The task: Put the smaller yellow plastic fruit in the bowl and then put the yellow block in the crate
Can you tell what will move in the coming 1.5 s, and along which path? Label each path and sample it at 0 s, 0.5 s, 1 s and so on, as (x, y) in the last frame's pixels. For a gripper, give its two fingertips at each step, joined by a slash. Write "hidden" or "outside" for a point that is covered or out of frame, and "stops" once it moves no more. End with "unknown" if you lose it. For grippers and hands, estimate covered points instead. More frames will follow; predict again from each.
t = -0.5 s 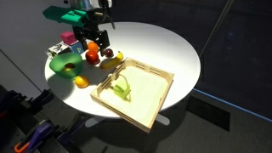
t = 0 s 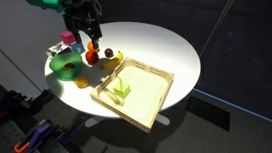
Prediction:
gripper: (96, 49)/(80, 44) (87, 42)/(71, 37) (76, 31)/(60, 26) (65, 24)/(48, 18)

